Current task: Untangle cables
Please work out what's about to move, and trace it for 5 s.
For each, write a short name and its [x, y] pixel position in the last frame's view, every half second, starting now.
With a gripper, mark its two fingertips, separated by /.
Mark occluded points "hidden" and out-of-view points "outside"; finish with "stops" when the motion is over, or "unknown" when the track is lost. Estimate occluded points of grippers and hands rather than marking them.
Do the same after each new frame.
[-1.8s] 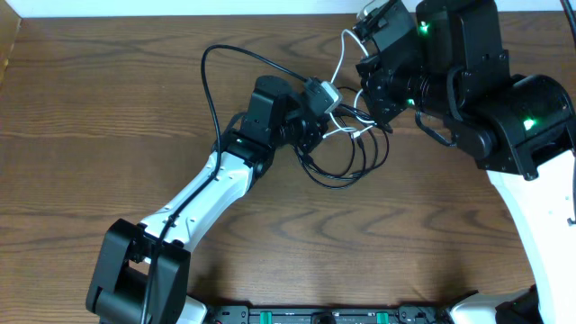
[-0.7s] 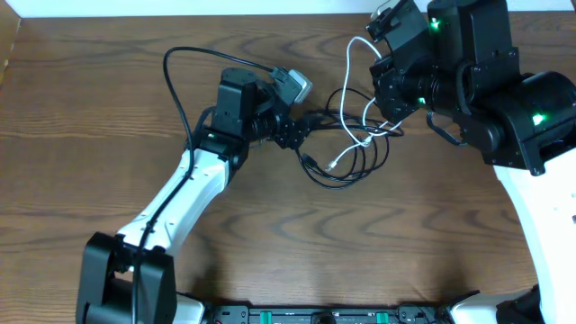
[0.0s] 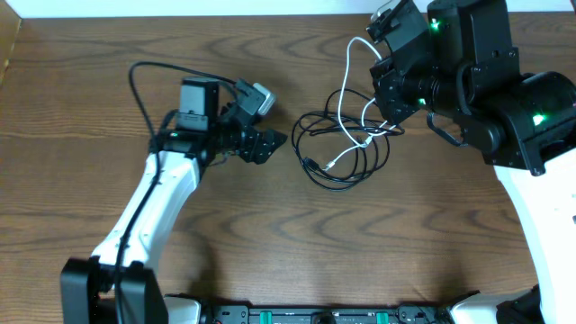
white cable: [359, 107] [360, 108] [361, 109] [366, 99] [411, 88] [475, 106] [521, 123] [550, 134] hidden hidden hidden
long black USB cable: [347, 144] [347, 144] [346, 144] [331, 144] [269, 151] [237, 160] [236, 160] [247, 154] [257, 153] [264, 155] [273, 155]
short black cable: [342, 149] [342, 149] [342, 149] [328, 149] [268, 158] [237, 167] [237, 167] [249, 161] [257, 159] [262, 161] [268, 164]
robot's left gripper: [263, 117]/[285, 137] [304, 124]/[318, 156] [324, 119]/[333, 138] [296, 117]/[297, 118] [170, 106]/[172, 107] [116, 117]/[118, 117] [102, 121]/[104, 121] [176, 104]/[177, 104] [215, 105]/[216, 105] [237, 104]/[238, 104] [263, 58]/[281, 76]
robot's right gripper: [373, 71]/[373, 71] [373, 74]/[373, 74] [375, 80]/[375, 80] [405, 69]/[405, 69] [560, 47]/[560, 47] outside outside outside outside outside [451, 60]/[476, 72]

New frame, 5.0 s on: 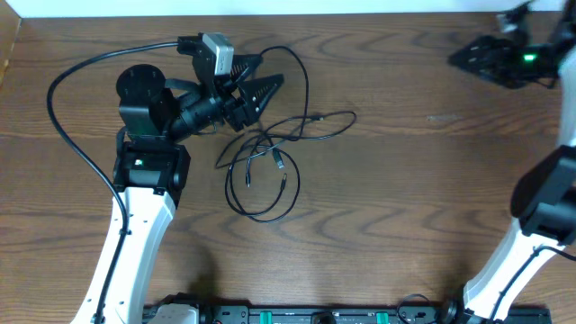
long black USB cable: [273, 155] [295, 189] [295, 189] [295, 189] [290, 191] [284, 193] [281, 194] [293, 187] [322, 164] [359, 150] [389, 132]
short black cable: [268, 164] [268, 178] [268, 178] [268, 178] [264, 180] [260, 181] [257, 182] [265, 184] [304, 187] [325, 183] [347, 174]
robot's left gripper: [263, 58]/[281, 76] [246, 58]/[258, 69] [236, 103]/[245, 105] [177, 133]/[194, 131] [165, 134]/[185, 131] [165, 134]/[186, 131] [165, 134]/[186, 131] [165, 134]/[186, 131] [169, 134]/[193, 130] [187, 133]/[211, 130] [207, 132]/[229, 132]
robot's right gripper: [451, 60]/[476, 72] [389, 94]/[421, 87] [342, 146]/[374, 136] [309, 192]/[334, 167] [270, 205]/[289, 174] [253, 200]/[275, 173] [260, 188]/[274, 175] [296, 173]/[296, 173] [334, 85]/[334, 85] [428, 34]/[428, 34] outside

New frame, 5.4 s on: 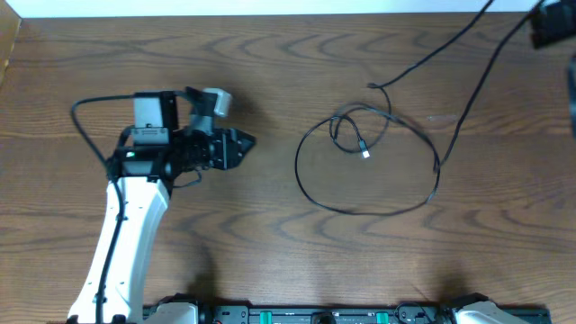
long black USB cable: [409, 115] [409, 119] [407, 119] [407, 119] [407, 119] [407, 119] [412, 92] [394, 122] [364, 155] [324, 155] [304, 143]
short black cable: [365, 164] [360, 174] [358, 173] [358, 173] [354, 174] [353, 171] [307, 149] [241, 178] [211, 184] [177, 167] [173, 153]
robot's left gripper: [240, 136]/[257, 141] [312, 160]/[322, 177] [351, 205]/[357, 232] [369, 202]/[374, 236] [368, 209]/[374, 241] [378, 231]/[378, 233] [321, 166]/[322, 168] [190, 155]/[193, 156] [182, 151]/[184, 152] [118, 123]/[121, 123] [102, 95]/[105, 95]
robot's right gripper: outside outside outside outside outside outside outside outside [421, 45]/[466, 42] [326, 135]/[348, 99] [285, 172]/[290, 124]

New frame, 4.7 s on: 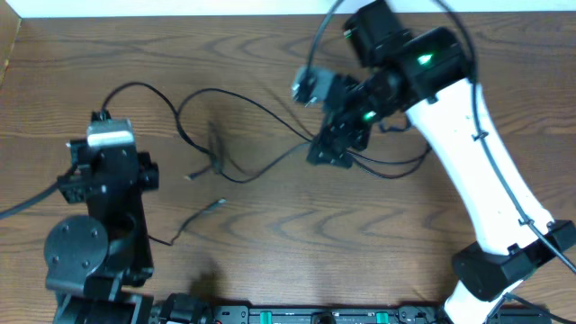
long black USB cable: [306, 144] [303, 143] [303, 143] [311, 146] [311, 144] [363, 124] [426, 114] [430, 118] [412, 125] [398, 138] [386, 145]
short black cable: [157, 157] [180, 151] [208, 150] [227, 157] [226, 155] [217, 131] [156, 161] [121, 183] [147, 157] [186, 174] [228, 188]
robot's left gripper: [102, 111]/[105, 111] [124, 92]/[127, 92] [182, 96]/[184, 97] [201, 100]/[203, 101] [202, 101]/[205, 102] [201, 101]/[204, 102] [24, 121]/[27, 119] [42, 123]/[44, 121] [116, 95]/[118, 95] [184, 105]/[186, 106] [239, 109]/[257, 120]
robot's right gripper: [310, 158]/[324, 114] [273, 156]/[279, 109] [243, 105]/[256, 56] [233, 99]/[250, 52] [230, 95]/[230, 94] [387, 34]/[387, 34] [547, 67]/[547, 67] [517, 68]/[517, 68] [421, 99]/[421, 99] [393, 123]/[393, 123] [366, 155]/[366, 155]

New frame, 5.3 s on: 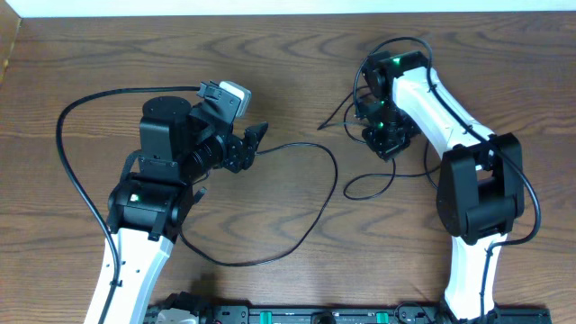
long black USB cable: [389, 146] [396, 138] [392, 133] [392, 135] [403, 130] [483, 104] [532, 144] [550, 161] [541, 149] [531, 140] [530, 140]
robot's left gripper: [236, 107]/[265, 125] [228, 133]/[258, 148] [226, 139]/[256, 154] stops
robot's right gripper: [386, 159]/[388, 158] [399, 130]/[412, 128] [381, 113]/[411, 115] [384, 132]/[404, 137] [402, 127]/[402, 127] outside outside outside outside [528, 110]/[557, 148] [464, 141]/[496, 170]

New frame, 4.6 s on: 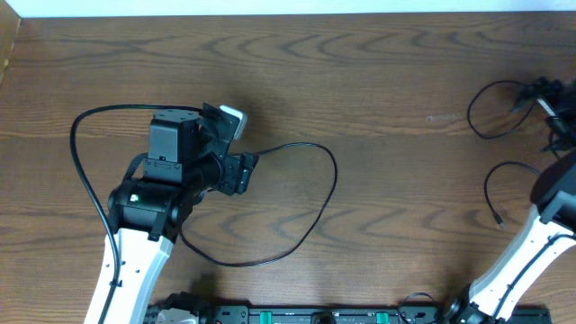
long black USB cable: [531, 140] [529, 140] [529, 140] [530, 140] [530, 142] [529, 147] [529, 143] [536, 128] stops
robot's right gripper: [511, 113]/[541, 148] [461, 147]/[493, 175] [468, 154]/[500, 182] [528, 166]/[556, 199] [569, 193]/outside [567, 207]/[567, 207] [566, 170]/[566, 170] outside outside [503, 69]/[536, 99] [502, 109]/[502, 109]

